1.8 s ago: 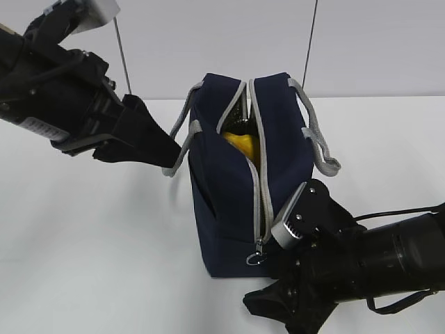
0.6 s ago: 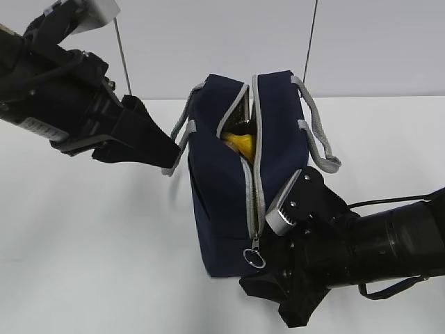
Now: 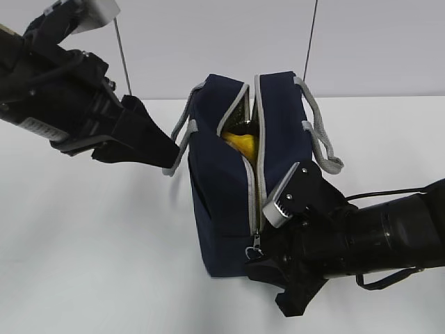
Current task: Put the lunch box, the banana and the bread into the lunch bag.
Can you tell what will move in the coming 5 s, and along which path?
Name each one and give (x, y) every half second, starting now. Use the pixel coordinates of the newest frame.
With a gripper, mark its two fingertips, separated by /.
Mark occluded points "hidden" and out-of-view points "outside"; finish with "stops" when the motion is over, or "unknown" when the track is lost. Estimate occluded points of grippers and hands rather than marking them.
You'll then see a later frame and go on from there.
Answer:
navy lunch bag: (250, 173) (250, 173) (251, 173) (251, 173) (252, 173) (251, 171) (248, 165) (247, 160) (246, 158) (247, 155) (248, 150)
robot's left gripper: (161, 153)/(181, 159) (161, 153)/(181, 159) (161, 153)/(181, 159) (161, 153)/(181, 159) (161, 154)/(180, 160) (157, 144)/(176, 150) (150, 136)/(170, 142) (149, 137)/(168, 144) (149, 137)/(167, 144) (146, 158)/(165, 166) (167, 146)/(185, 154)
robot's right gripper: (245, 279)/(252, 261) (253, 275)/(257, 262) (255, 269)/(255, 269) (264, 271)/(264, 271) (280, 281)/(280, 281) (269, 257)/(269, 257) (261, 201)/(261, 201) (253, 162)/(253, 162) (254, 137)/(254, 137) (251, 106)/(251, 106) (251, 74)/(251, 74)

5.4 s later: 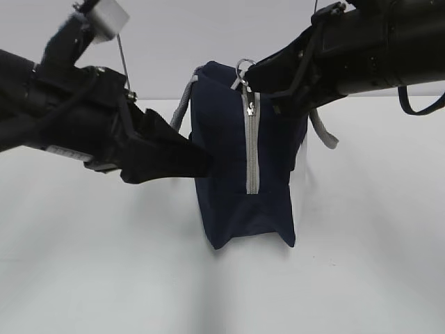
navy lunch bag: (248, 150) (248, 151) (248, 154) (250, 154) (249, 155) (249, 161) (247, 167) (246, 173) (246, 176) (246, 179) (246, 184)
robot's left gripper: (198, 155)/(217, 165) (201, 146)/(227, 157) (213, 144)/(237, 152) (228, 150)/(229, 150) (229, 155)/(229, 155) (227, 170)/(227, 170) (225, 182)/(225, 182) (222, 193)/(222, 193) (223, 198)/(223, 199) (225, 212)/(225, 212) (226, 225)/(226, 226)
robot's right gripper: (249, 80)/(249, 80) (246, 85)/(246, 85) (243, 93)/(243, 93) (245, 88)/(245, 88) (244, 55)/(244, 55) (235, 68)/(235, 68) (226, 92)/(226, 92) (241, 84)/(241, 84) (258, 65)/(258, 65) (244, 57)/(244, 57) (235, 60)/(235, 60)

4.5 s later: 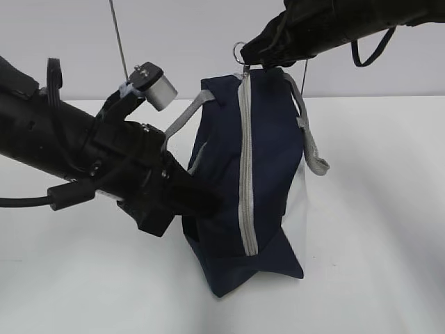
navy lunch bag: (246, 180) (247, 184) (246, 188) (241, 190) (241, 191) (241, 191) (242, 190) (251, 185) (253, 188) (255, 193) (255, 196)
robot's left gripper: (225, 213)/(225, 213) (226, 225)/(226, 225) (215, 221)/(227, 230) (160, 132)/(184, 112) (181, 104)/(203, 81) (198, 103)/(217, 83) (216, 102)/(221, 97) (229, 89)/(229, 88) (231, 91)/(232, 91) (231, 98)/(231, 98) (229, 100)/(230, 100)
robot's right gripper: (244, 56)/(244, 56) (234, 61)/(234, 61) (229, 57)/(229, 57) (230, 63)/(230, 63) (230, 64)/(230, 64) (230, 65)/(230, 65) (230, 65)/(230, 65) (231, 67)/(231, 67) (233, 77)/(233, 77) (244, 75)/(244, 75) (234, 88)/(234, 88)

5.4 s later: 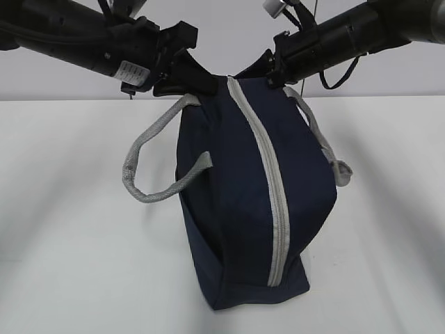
navy lunch bag: (253, 189) (246, 190) (240, 192) (236, 193) stops
robot's left gripper: (222, 88)/(223, 87) (206, 90)/(223, 82) (148, 76)/(176, 67) (70, 99)/(103, 96) (1, 167)/(38, 167) outside outside stops
robot's right gripper: (234, 91)/(234, 91) (231, 74)/(240, 64) (236, 45)/(254, 50) (290, 43)/(320, 51) (353, 60)/(391, 66) outside outside stops

